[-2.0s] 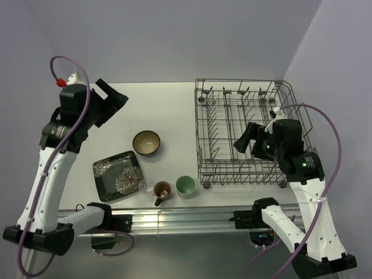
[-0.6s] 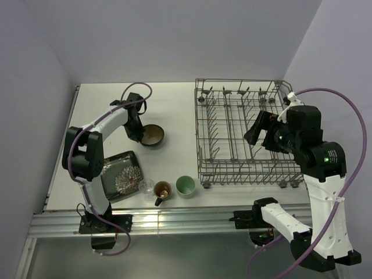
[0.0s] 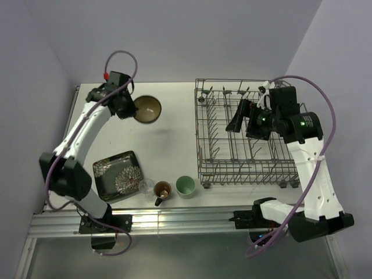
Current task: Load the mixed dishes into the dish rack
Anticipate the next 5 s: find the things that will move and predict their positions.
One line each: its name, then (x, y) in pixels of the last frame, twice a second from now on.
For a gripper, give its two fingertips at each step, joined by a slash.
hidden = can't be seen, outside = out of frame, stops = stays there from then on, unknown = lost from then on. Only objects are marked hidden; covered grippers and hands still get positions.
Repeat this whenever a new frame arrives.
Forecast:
blue bowl with tan interior: (147, 110) (172, 89) (192, 101) (194, 101) (195, 100) (196, 101) (198, 104) (206, 106) (221, 103) hidden (263, 138)
robot's left gripper: (134, 114)/(134, 114) (167, 95)/(167, 95) (184, 107)/(184, 107) (184, 105)/(184, 105) (188, 105)/(188, 105) (188, 106)/(188, 106) (188, 110)/(195, 105) (185, 114)/(194, 108) (173, 115)/(184, 110) (161, 136)/(173, 135) (168, 138)/(179, 139)
robot's right gripper: (227, 129)/(246, 135) (201, 107)/(214, 111) (196, 102)/(210, 105) (194, 106)/(208, 109) (191, 104)/(205, 107) (193, 105)/(205, 109) (195, 108)/(208, 111) (201, 111)/(215, 113) (226, 99)/(245, 100) (257, 110)/(278, 108) (275, 114)/(275, 114)

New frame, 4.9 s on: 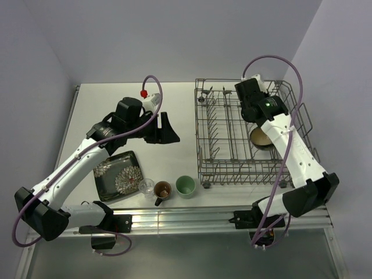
blue bowl with tan interior: (263, 138) hidden (284, 137) (285, 136) (284, 135) hidden hidden hidden (285, 121) (271, 117) (261, 105)
robot's left gripper: (168, 138)/(179, 139) (172, 133)/(184, 133) (178, 131)/(188, 130) (181, 129)/(191, 128) (177, 128)/(187, 127) (174, 127)/(184, 126) (172, 129)/(182, 127) (171, 130)/(181, 128) (173, 130)/(183, 128) (174, 130)/(183, 127) (175, 128)/(184, 125)
robot's right gripper: (275, 114)/(276, 114) (259, 98)/(259, 98) (270, 118)/(281, 125) (274, 122)/(284, 131) (278, 118)/(287, 127) (273, 125)/(282, 133) (274, 129)/(279, 135) (280, 133)/(280, 133) (281, 113)/(281, 113) (268, 101)/(268, 101) (252, 99)/(252, 99)

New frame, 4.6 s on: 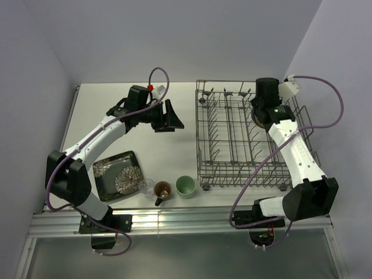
blue bowl with tan interior: (265, 116) (260, 100) (252, 104) (252, 99) (259, 88) (268, 93) (272, 100) (273, 105) (272, 110) (272, 108) (275, 99)
gray wire dish rack: (255, 135) (255, 135) (256, 134) (259, 134) (261, 135) (261, 135) (261, 135) (261, 136) (260, 142) stops
robot's left gripper: (174, 130)/(184, 126) (174, 129)/(184, 125) (173, 131)/(183, 128) (174, 131)/(183, 127) (178, 125)/(187, 122) (186, 124)/(195, 121) (187, 124)/(196, 121) (188, 123)/(197, 120) (189, 121)/(198, 117) (197, 120)/(206, 117) (202, 124)/(209, 123)
robot's right gripper: (261, 101)/(261, 101) (253, 96)/(253, 96) (253, 94)/(253, 94) (252, 105)/(252, 105) (260, 83)/(260, 83) (269, 93)/(269, 93) (273, 95)/(273, 95) (274, 100)/(274, 100) (274, 105)/(274, 105) (273, 105)/(273, 105) (278, 93)/(278, 93)

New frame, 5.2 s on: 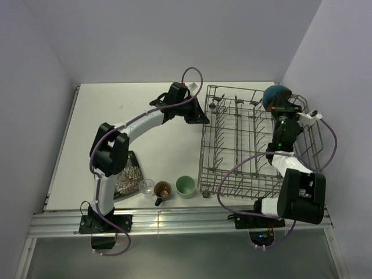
blue bowl with tan interior: (277, 98) (270, 103) (267, 104) (264, 106) (264, 109) (267, 112) (267, 115) (266, 117) (265, 121) (261, 128) (261, 130)
light green cup: (185, 187) (185, 187) (183, 186) (182, 186) (181, 186) (181, 187) (180, 184) (170, 174) (160, 168) stops
gray wire dish rack: (260, 143) (258, 143) (256, 143) (255, 142) (254, 143) stops
robot's left gripper: (208, 122)/(209, 122) (205, 121)/(206, 121) (204, 120)/(204, 120) (203, 119)/(204, 119) (202, 119)/(203, 119) (202, 120)/(202, 120) stops
robot's right gripper: (279, 93)/(279, 93) (272, 96)/(272, 96) (268, 97)/(268, 97) (270, 101)/(270, 101) (269, 107)/(269, 107) (276, 112)/(276, 112) (275, 110)/(275, 110) (274, 114)/(274, 114) (274, 122)/(273, 124) (271, 115)/(269, 131) (269, 91)/(269, 91)

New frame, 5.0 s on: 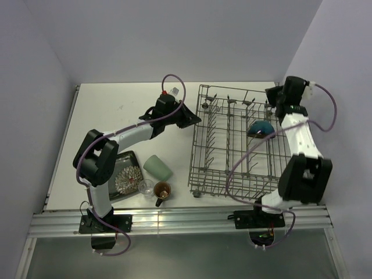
blue bowl with tan interior: (261, 130) (258, 127) (256, 117) (257, 113) (257, 113) hidden (257, 113) stops
light green cup: (158, 168) (158, 168) (160, 166) (162, 165) (164, 163) (162, 164) (161, 165) (162, 167) (166, 169) (161, 154) (152, 151)
gray wire dish rack: (252, 142) (251, 141) (251, 132) (252, 128) stops
robot's left gripper: (199, 120)/(200, 120) (198, 119)/(198, 119) (196, 113)/(196, 113) (200, 109)/(200, 108) (181, 117)/(193, 109) (145, 132)/(159, 126) (149, 155)/(161, 150) (158, 158)/(164, 155) (165, 159)/(167, 159) (165, 144)/(165, 144) (159, 149)/(159, 149)
robot's right gripper: (267, 91)/(267, 91) (261, 93)/(261, 93) (257, 93)/(257, 93) (255, 92)/(255, 92) (254, 70)/(261, 76) (234, 106)/(242, 110) (241, 130)/(249, 132) stops

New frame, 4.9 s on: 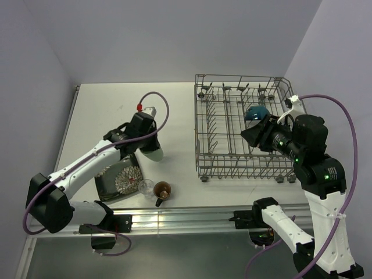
light green cup: (152, 149) (155, 160) (155, 160) (155, 158) (154, 132) (186, 120) (201, 122) (202, 120) (203, 123) (201, 120) (216, 94)
robot's left gripper: (159, 145)/(159, 145) (159, 158)/(163, 158) (154, 158)/(169, 158) (158, 161)/(162, 161) (162, 130)/(162, 130) (185, 105)/(185, 105) (200, 117)/(200, 117) (198, 115)/(198, 115) (198, 117)/(198, 117) (199, 123)/(196, 114) (134, 106)/(146, 90)
robot's right gripper: (241, 132)/(250, 134) (240, 136)/(249, 137) (238, 137)/(247, 138) (238, 137)/(247, 139) (231, 136)/(249, 139) (216, 134)/(225, 134) (212, 131)/(220, 131) (209, 130)/(216, 131) (209, 124)/(210, 125) (207, 121)/(209, 123) (211, 95)/(222, 99)

